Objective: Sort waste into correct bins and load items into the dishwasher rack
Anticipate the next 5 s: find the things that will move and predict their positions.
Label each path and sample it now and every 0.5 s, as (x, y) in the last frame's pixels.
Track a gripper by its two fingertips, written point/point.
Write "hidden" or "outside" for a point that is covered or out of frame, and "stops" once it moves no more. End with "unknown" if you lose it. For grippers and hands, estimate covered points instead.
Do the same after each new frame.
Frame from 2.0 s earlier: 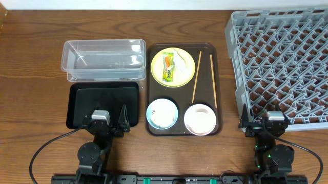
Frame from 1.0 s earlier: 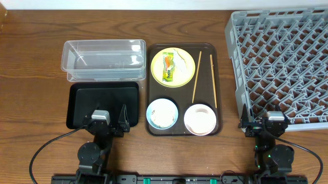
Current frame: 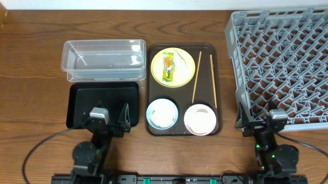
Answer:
white cup: (200, 120) (200, 120) (200, 120) (201, 120) (196, 110) (181, 83) (177, 79) (197, 69) (273, 90) (269, 98) (260, 102)
robot's left gripper: (101, 101)/(125, 103) (111, 82)/(136, 82) (160, 96)/(177, 98) (185, 118)/(197, 123) (191, 117)/(192, 118) (169, 80)/(169, 80) (169, 81)/(169, 81) (168, 82)/(169, 79) (168, 82)/(170, 79) (167, 81)/(170, 79) (155, 76)/(168, 75)
robot's right gripper: (240, 103)/(267, 101) (234, 80)/(260, 81) (233, 75)/(259, 79) (234, 77)/(260, 84) (235, 77)/(260, 83) (214, 66)/(229, 58) (176, 88)/(180, 72) (190, 80)/(195, 70) (270, 88)/(285, 97) (262, 90)/(280, 101) (251, 72)/(271, 85)

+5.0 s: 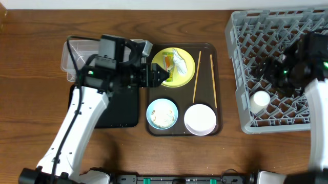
green snack wrapper: (168, 67) (168, 67) (171, 68) (158, 42) (126, 45) hidden (126, 64) hidden hidden hidden (126, 64)
crumpled white napkin: (180, 62) (180, 62) (182, 64) (182, 64) (182, 64) (182, 64) hidden hidden hidden hidden (130, 60)
robot's left gripper: (155, 76)/(168, 75) (155, 64)/(168, 63) (163, 74)/(167, 74) (156, 57)/(156, 57) (120, 51)/(132, 49) (172, 54)/(184, 56) (181, 70)/(181, 70) (146, 44)/(147, 44) (122, 61)/(139, 57) (139, 82)/(158, 82) (160, 102)/(176, 101)
robot's right gripper: (251, 72)/(271, 85) (234, 65)/(256, 72) (228, 66)/(251, 72) (228, 66)/(251, 72) (228, 66)/(251, 72) (229, 67)/(251, 74) (229, 69)/(251, 76) (229, 70)/(251, 77) (232, 70)/(256, 77) (239, 70)/(265, 77) (239, 70)/(265, 77)

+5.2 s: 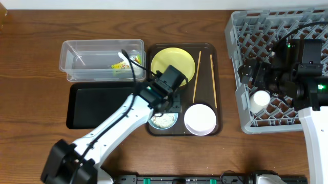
light blue bowl: (162, 114) (160, 111) (157, 107) (132, 100) (123, 95) (120, 94) (120, 95) (130, 101) (144, 109) (157, 117) (160, 114)
rice and food scraps: (162, 115) (160, 112) (157, 108) (127, 106) (115, 109) (111, 111) (111, 110) stops
robot's left gripper: (165, 106)/(178, 105) (174, 116)/(176, 116) (171, 106)/(172, 106) (137, 93)/(137, 93) (120, 93)/(120, 92) (119, 91)/(119, 91) (117, 88)/(117, 88) (122, 91)/(122, 90) (143, 99)/(143, 98) (172, 116)/(173, 116) (169, 100)/(188, 100)

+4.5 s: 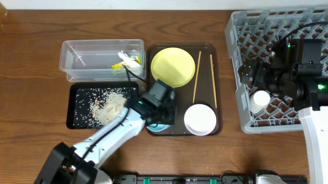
pale pink bowl: (200, 120) (200, 120) (200, 120) (200, 120) (200, 120) (200, 120) (200, 120) (200, 120) (200, 120) (207, 111) (245, 67)
robot's left gripper: (172, 116)/(173, 116) (169, 100)/(188, 100) (143, 70)/(168, 74) (80, 81)/(109, 79) (87, 104)/(113, 103) (94, 106)/(117, 105) stops
robot's right gripper: (239, 70)/(266, 77) (239, 70)/(266, 77) (239, 70)/(266, 77) (239, 70)/(266, 77) (239, 70)/(266, 77) (239, 70)/(266, 77) (239, 70)/(266, 77) (215, 90)/(231, 91) (209, 120)/(220, 120) (215, 122)/(215, 122) (272, 65)/(272, 65)

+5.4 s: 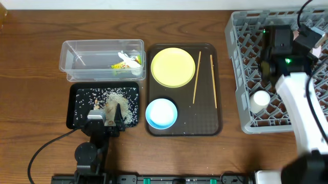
light blue bowl: (161, 113) (161, 113) (161, 113) (177, 100) (196, 84) (215, 67) hidden (309, 59) (297, 65) (285, 78) (282, 80)
pale pink bowl: (309, 45) (292, 59) (273, 63) (270, 64) (271, 64) (271, 64) (271, 64) (271, 64) hidden (263, 65) (263, 65)
robot's right gripper: (314, 58)/(314, 58) (297, 61)/(297, 61) (248, 68)/(272, 65) (173, 100)/(190, 96) (180, 115)/(180, 115) (244, 66)/(244, 66) outside (319, 63)/(319, 63) (286, 54)/(302, 55) (236, 62)/(255, 61) (186, 85)/(196, 85)

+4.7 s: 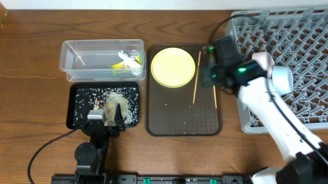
wooden chopstick: (197, 77) (197, 77) (200, 78) (232, 54) (251, 39) hidden (242, 56) hidden hidden hidden (242, 56)
wooden chopstick: (213, 81) (213, 81) (213, 81) (213, 81) (213, 81) (213, 81) (214, 78) (216, 68) (223, 63) (238, 62) (243, 61)
robot's right gripper: (199, 75)/(216, 72) (187, 87)/(196, 87) (199, 91)/(199, 91) (241, 60)/(241, 60) (247, 60)/(250, 60) (213, 75)/(224, 74) (212, 88)/(217, 88) (215, 92)/(215, 92) (249, 46)/(249, 46) (239, 59)/(251, 57) (193, 72)/(203, 73)

